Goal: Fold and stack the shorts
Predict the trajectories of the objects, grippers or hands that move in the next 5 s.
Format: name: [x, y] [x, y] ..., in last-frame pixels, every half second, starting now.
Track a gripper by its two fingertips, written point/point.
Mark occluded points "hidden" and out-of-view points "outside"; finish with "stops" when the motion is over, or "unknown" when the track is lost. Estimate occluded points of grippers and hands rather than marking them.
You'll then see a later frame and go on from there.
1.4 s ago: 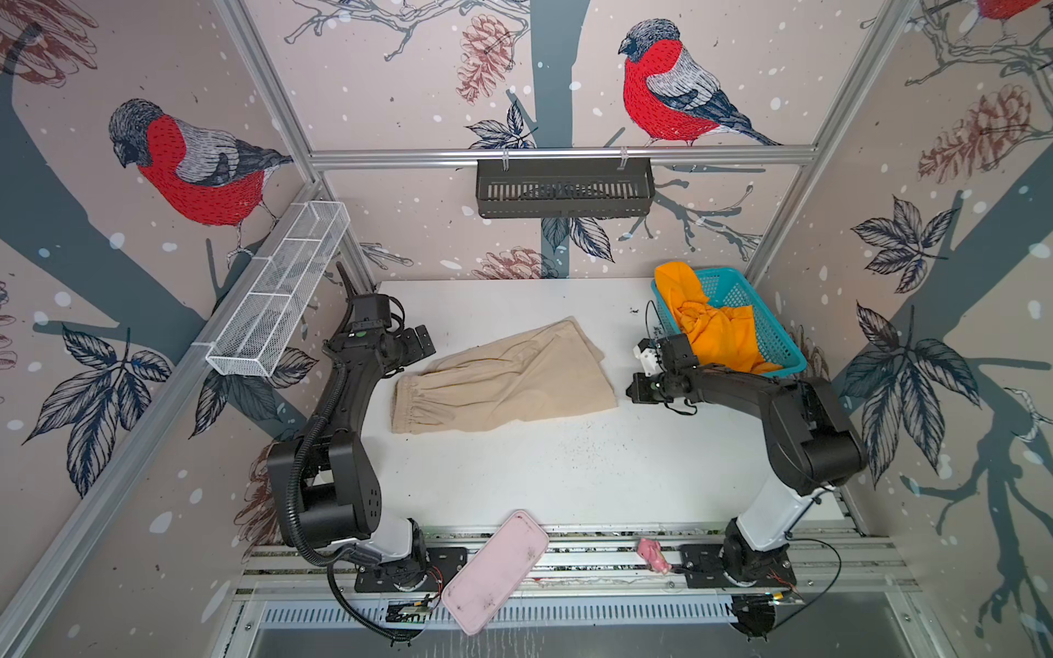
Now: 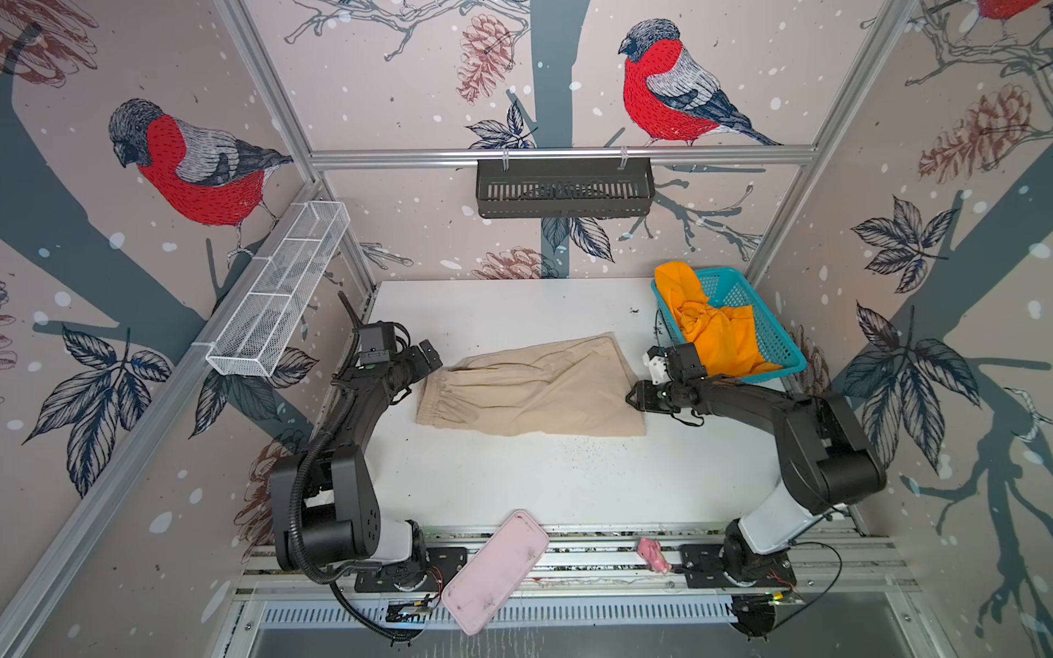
robot's left gripper: [404, 376]/[437, 355] [422, 377]/[452, 358] [425, 379]/[455, 362] [424, 370]/[448, 357] [423, 368]/[446, 355] [429, 371]/[448, 360] [431, 369]/[446, 360] [436, 355]/[437, 355] [432, 374]/[445, 366] [447, 368]/[448, 368] [425, 368]/[426, 367]
robot's right gripper: [628, 395]/[642, 397] [612, 349]/[631, 348] [602, 348]/[614, 346] [607, 342]/[607, 342] [609, 344]/[610, 344] [600, 343]/[617, 339] [601, 344]/[601, 344] [607, 331]/[608, 331] [603, 331]/[603, 331] [603, 334]/[603, 334] [610, 322]/[611, 322]

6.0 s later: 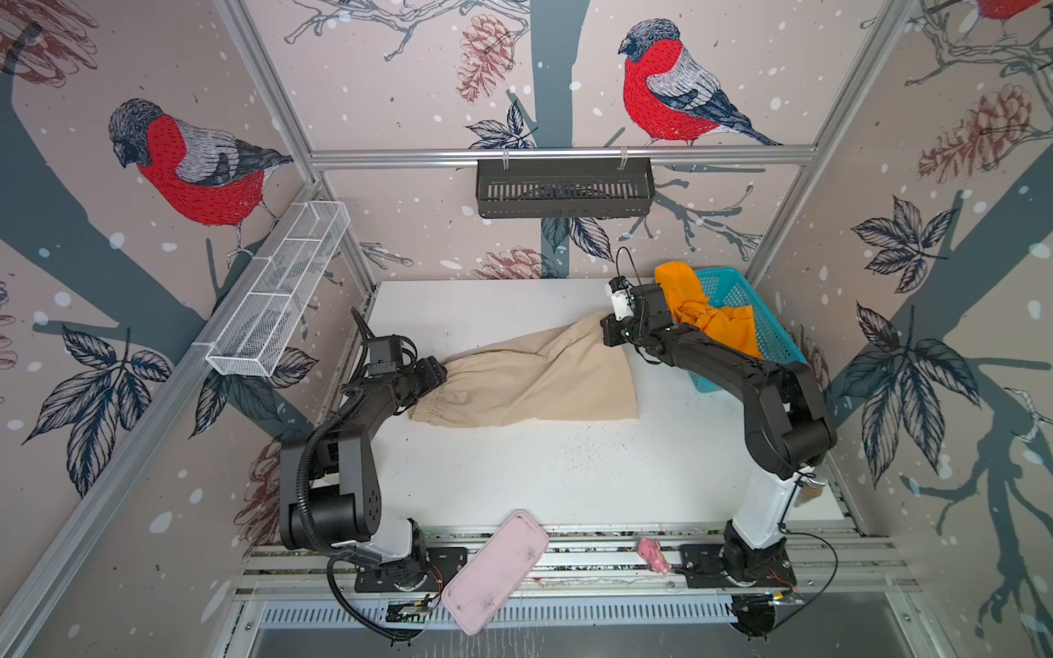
beige shorts: [536, 377] [536, 377] [536, 377] [533, 377] [533, 377] [532, 377] [525, 377] [519, 381] [516, 382] [523, 382] [535, 383]
robot's left gripper: [425, 385]/[446, 371] [437, 379]/[444, 375] [427, 367]/[428, 367] [433, 365]/[452, 356] [432, 366]/[462, 355] [449, 369]/[452, 367] [429, 377]/[431, 376] [424, 382]/[426, 381] [420, 375]/[422, 375] [427, 381]/[429, 380] [464, 368]/[466, 367]
robot's right gripper: [602, 321]/[602, 321] [602, 325]/[602, 324] [601, 320]/[601, 320] [597, 322]/[597, 322] [597, 325]/[597, 324] [598, 325]/[599, 325] [591, 319]/[591, 319] [576, 328]/[599, 320] [587, 352]/[609, 346] [597, 354]/[598, 354] [632, 364]/[647, 365]

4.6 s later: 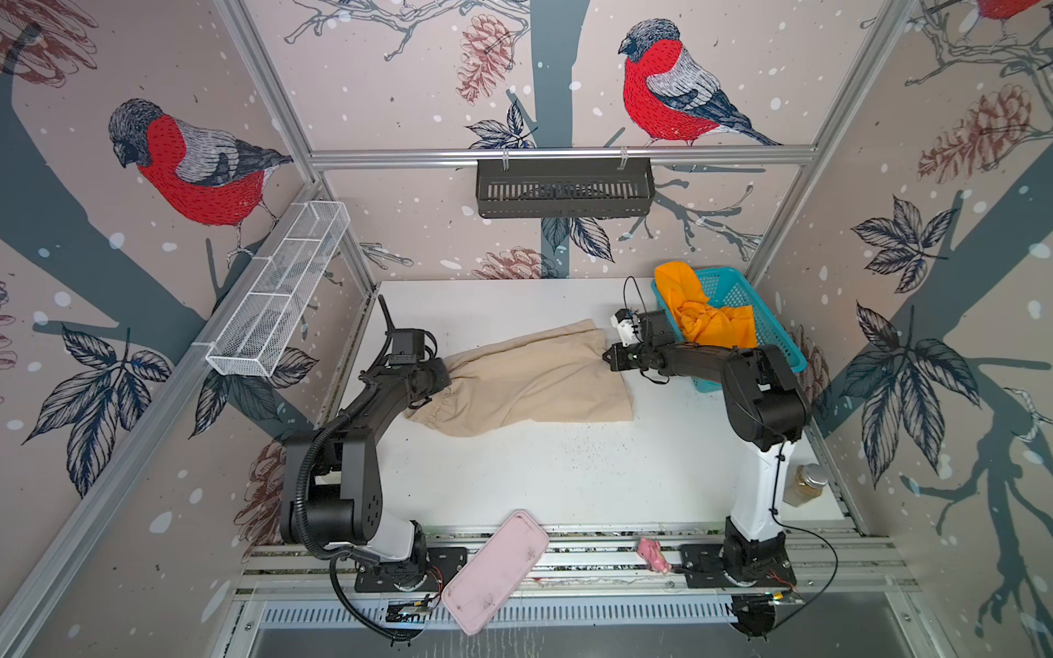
beige shorts: [525, 382] [537, 384] [545, 385] [545, 385] [538, 385] [523, 385] [523, 385] [530, 381] [541, 379] [549, 378] [557, 377]
robot's left gripper: [438, 380]/[440, 379] [464, 361]/[466, 361] [454, 366]/[455, 366] [450, 377]/[452, 377] [443, 362]/[445, 361] [414, 383]/[436, 372] [420, 356]/[455, 340] [442, 372]/[474, 359] [447, 376]/[479, 364] [409, 339]/[448, 325] [411, 348]/[450, 334]
robot's right gripper: [606, 353]/[607, 353] [631, 363]/[652, 365] [619, 361]/[645, 358] [622, 340]/[645, 340] [604, 334]/[624, 332] [617, 339]/[640, 338] [575, 375]/[594, 370] [585, 388]/[599, 387] [611, 379]/[626, 380] [577, 396]/[596, 390] [608, 400]/[631, 397]

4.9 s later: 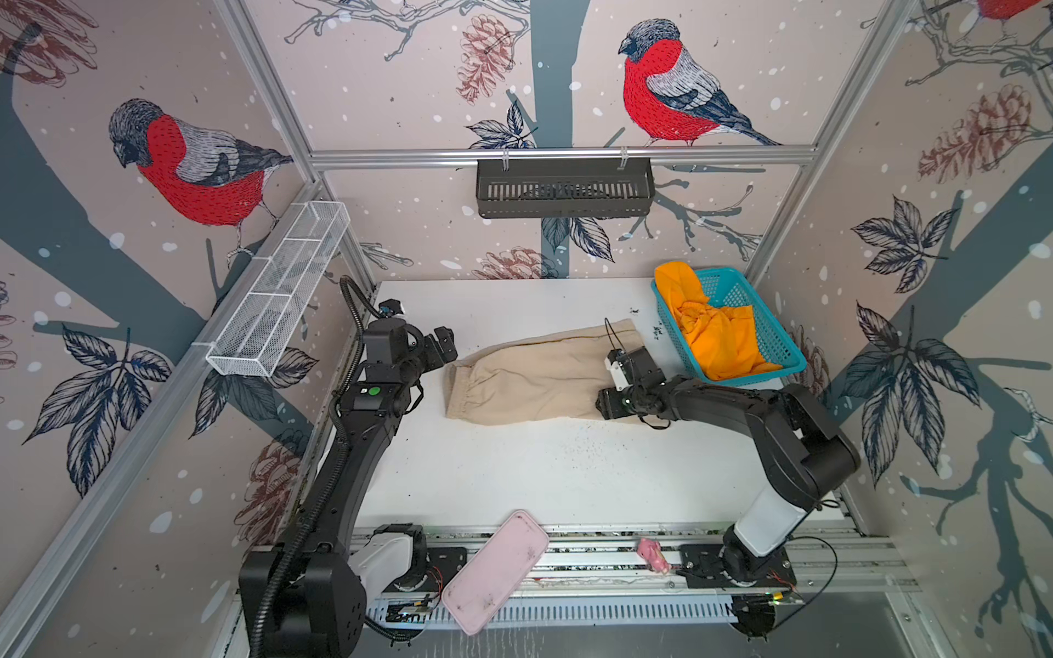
beige shorts: [553, 377] [571, 377] [582, 377] [582, 377] [583, 377] [587, 375] [586, 375] [583, 376] [535, 384] [520, 375] [526, 372]
robot's left gripper: [412, 346]/[450, 332] [390, 353]/[428, 335] [381, 364]/[416, 341] [388, 373]/[421, 350] [398, 380]/[429, 357] [445, 407]/[466, 383] [468, 406]/[486, 383] [485, 387]/[486, 386] [435, 368]/[438, 366] [447, 332]/[450, 331] [497, 311]/[500, 310]
robot's right gripper: [597, 402]/[618, 399] [530, 408]/[555, 383] [478, 439]/[494, 402] [477, 430]/[488, 395] [491, 413]/[492, 411] [496, 414]/[497, 413] [491, 409]/[492, 408] [480, 418]/[488, 403] [544, 373]/[564, 358] [571, 414]/[581, 408] [565, 424]/[579, 415]

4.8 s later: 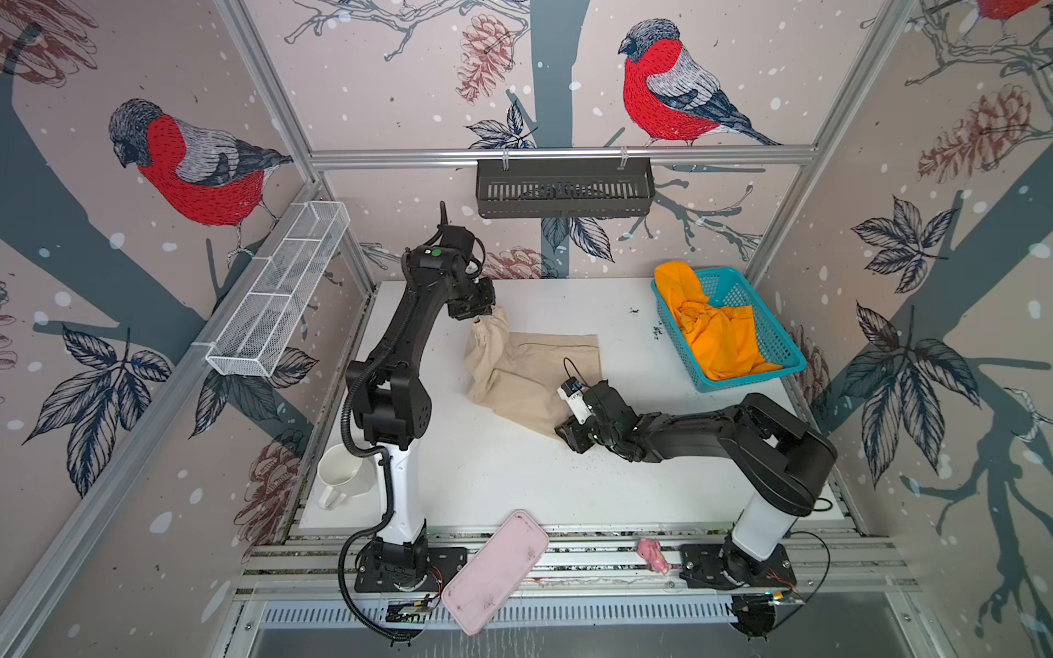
beige shorts: [528, 373] [522, 369] [517, 366] [513, 366] [503, 371] [495, 379] [496, 387] [513, 395] [526, 399] [526, 396] [506, 385]
robot's left gripper: [488, 312]/[490, 312] [465, 303]/[468, 303] [458, 308]/[461, 307] [447, 305]/[450, 305] [446, 307]/[449, 307] [434, 307]/[438, 307] [480, 327]/[483, 327] [524, 374]/[527, 375] [536, 376]/[574, 382] [494, 335]/[534, 336] [462, 353]/[503, 349]
robot's right gripper: [556, 428]/[569, 419] [525, 407]/[531, 401] [479, 412]/[479, 412] [487, 401]/[487, 401] [484, 374]/[484, 374] [449, 394]/[454, 391] [544, 404]/[550, 401] [564, 412]/[574, 409] [571, 402]/[589, 398] [554, 369]/[567, 363] [549, 414]/[562, 406]

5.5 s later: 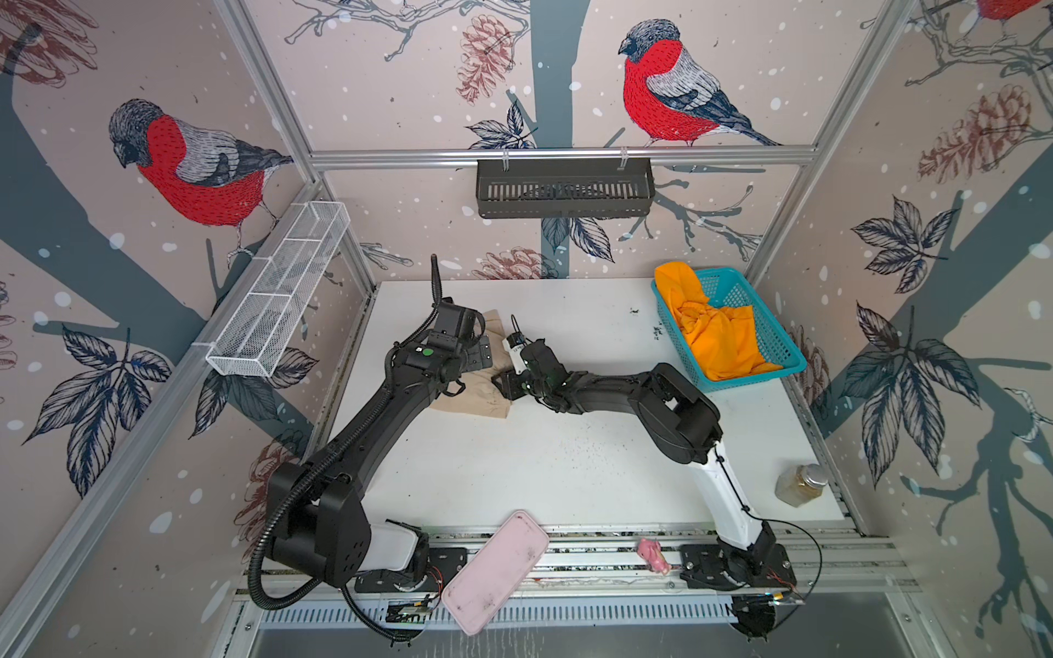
beige shorts: [472, 368] [465, 357] [449, 347] [438, 337] [433, 327] stops
orange shorts: [714, 326] [714, 326] [714, 326] [712, 326] [709, 326] [706, 326] [716, 311] [613, 324] [573, 396] [584, 430] [584, 434]
robot's left gripper: [439, 356]/[480, 349] [472, 388]/[507, 377] [468, 394]/[500, 380] [434, 361]/[468, 350] [423, 336]/[458, 325] [436, 350]/[470, 337] [438, 348]/[472, 335] [437, 337]/[474, 327] [434, 350]/[470, 339] [445, 358]/[480, 348] [436, 360]/[471, 348]
robot's right gripper: [494, 377]/[507, 372] [539, 339]/[558, 335] [576, 368]/[597, 364] [619, 322]/[645, 323] [703, 310]/[735, 318] [696, 332]/[717, 339] [721, 266]/[722, 266] [612, 252]/[613, 251] [588, 347]/[601, 341] [549, 336]/[579, 320] [543, 352]/[565, 339]

